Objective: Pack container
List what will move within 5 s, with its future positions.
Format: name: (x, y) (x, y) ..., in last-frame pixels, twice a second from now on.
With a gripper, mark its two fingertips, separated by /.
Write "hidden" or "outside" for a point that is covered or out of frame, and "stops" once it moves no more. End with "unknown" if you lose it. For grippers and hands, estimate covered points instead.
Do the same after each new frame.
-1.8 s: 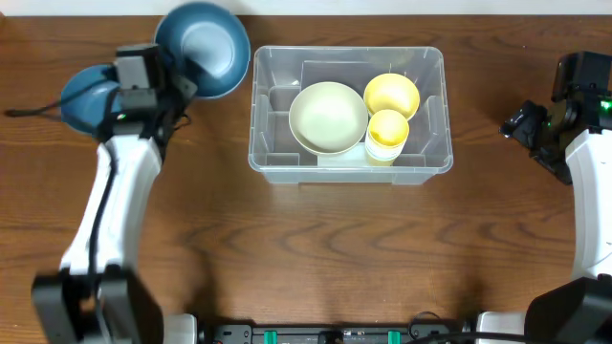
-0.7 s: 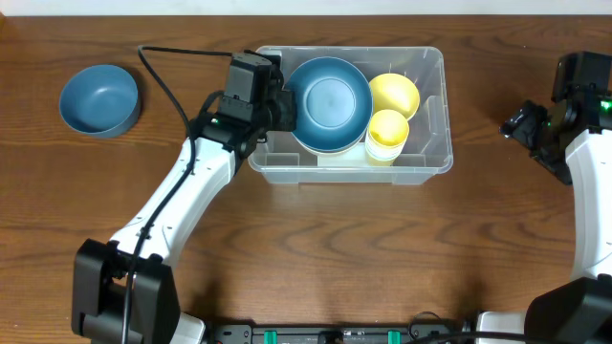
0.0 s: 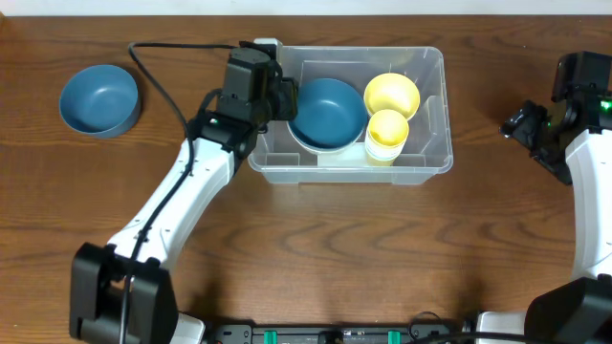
dark blue bowl: (99, 100) (99, 100) (99, 100) (99, 100) (95, 100) (93, 74) (191, 38) (292, 57) (318, 85) (326, 113) (326, 113)
robot's left gripper: (275, 82)/(297, 83) (129, 72)/(154, 61) (83, 79)/(104, 65) (99, 88)/(136, 79) (128, 104)/(137, 103) (137, 73)/(138, 73) (241, 26)/(243, 27) (351, 83)/(352, 84) (355, 109)/(356, 110) (348, 108)/(361, 122) (305, 68)/(332, 86)

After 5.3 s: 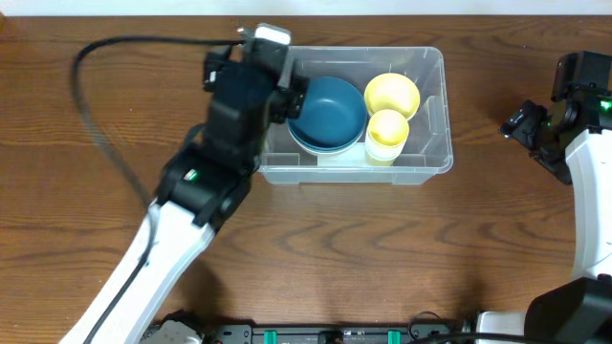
robot's left gripper: (234, 43)/(294, 61) (160, 75)/(231, 88) (68, 201)/(145, 191) (128, 182)/(193, 184) (174, 180)/(227, 189) (177, 191)/(227, 195) stops
robot's right gripper: (515, 132)/(557, 166) (515, 132)/(557, 166) (515, 132)/(557, 166) (515, 132)/(557, 166) (515, 132)/(557, 166) (515, 132)/(557, 166) (515, 132)/(557, 166) (515, 132)/(557, 166) (504, 103)/(552, 137) (471, 153)/(518, 161) (445, 184)/(494, 179)

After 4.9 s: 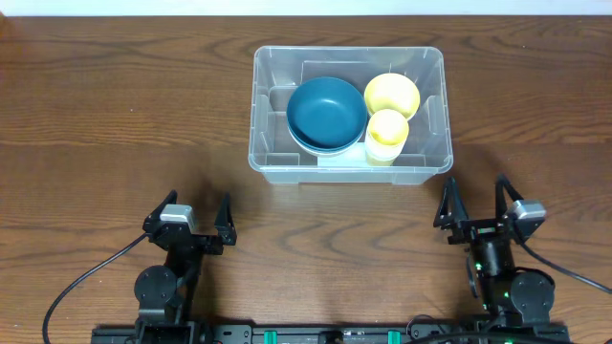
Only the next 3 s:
robot's right gripper: (448, 180)/(496, 176) (436, 192)/(484, 187) stops

